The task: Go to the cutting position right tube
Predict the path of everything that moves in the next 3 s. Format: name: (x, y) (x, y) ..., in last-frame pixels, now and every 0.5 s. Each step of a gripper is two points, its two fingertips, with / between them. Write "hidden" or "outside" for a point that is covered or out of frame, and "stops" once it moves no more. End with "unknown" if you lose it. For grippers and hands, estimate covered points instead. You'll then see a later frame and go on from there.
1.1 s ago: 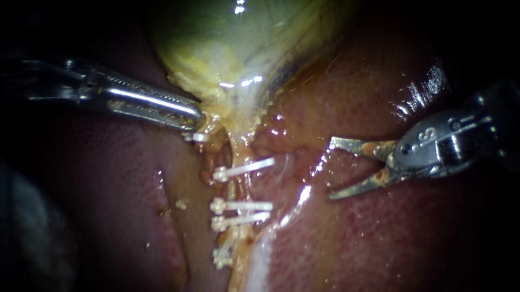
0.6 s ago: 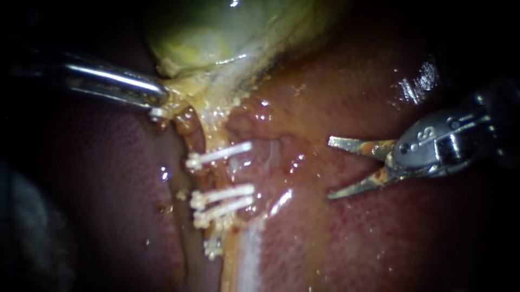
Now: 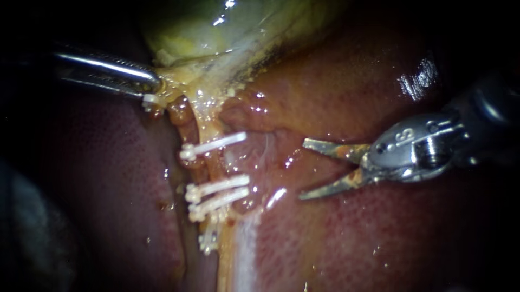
duct with three white clips: (215, 170) (215, 170) (215, 170) (214, 171) (210, 172) (201, 172) (196, 173)
right gripper: (304, 143)/(299, 197) (262, 143)/(255, 192) (238, 145)/(227, 189) (220, 152)/(201, 192) (203, 157)/(188, 195) (171, 153)/(160, 191) (148, 153)/(144, 194)

